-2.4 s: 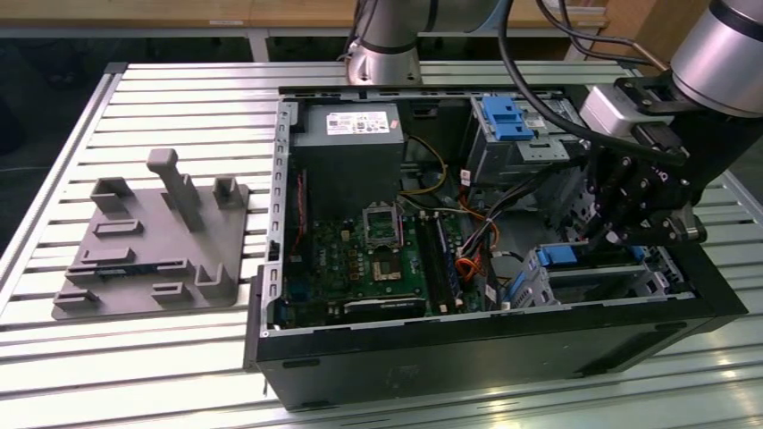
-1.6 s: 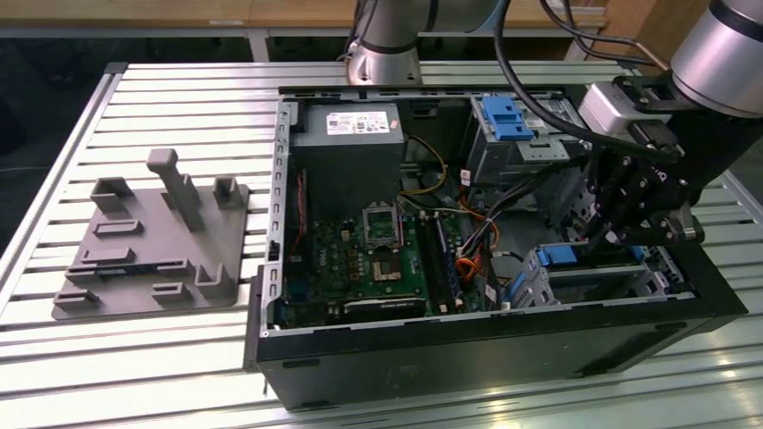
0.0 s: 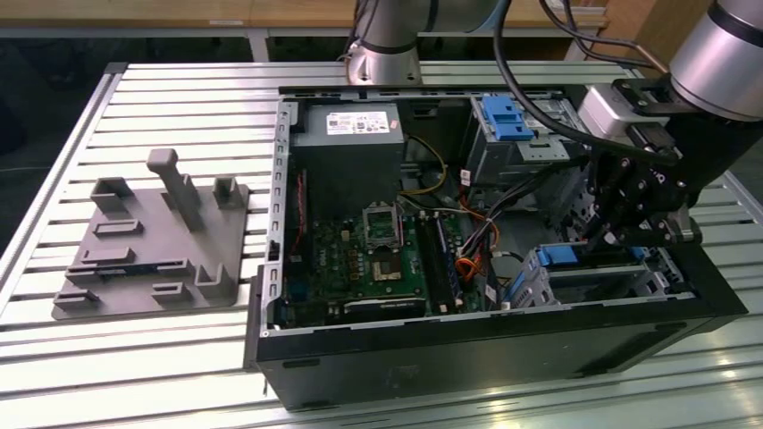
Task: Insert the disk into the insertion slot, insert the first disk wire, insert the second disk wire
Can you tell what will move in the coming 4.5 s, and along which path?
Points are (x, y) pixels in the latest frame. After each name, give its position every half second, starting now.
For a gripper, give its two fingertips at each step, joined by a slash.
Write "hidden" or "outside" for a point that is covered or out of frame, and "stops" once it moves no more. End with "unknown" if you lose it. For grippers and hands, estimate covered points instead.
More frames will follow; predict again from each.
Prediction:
gripper: (589, 242)/(594, 249) (591, 242)/(595, 250) (590, 243)/(594, 251) (590, 243)/(595, 251) (591, 228)/(606, 253) (595, 220)/(612, 248) (601, 212)/(619, 241) (612, 198)/(631, 226) (627, 193)/(636, 206) (632, 199)/(632, 199)

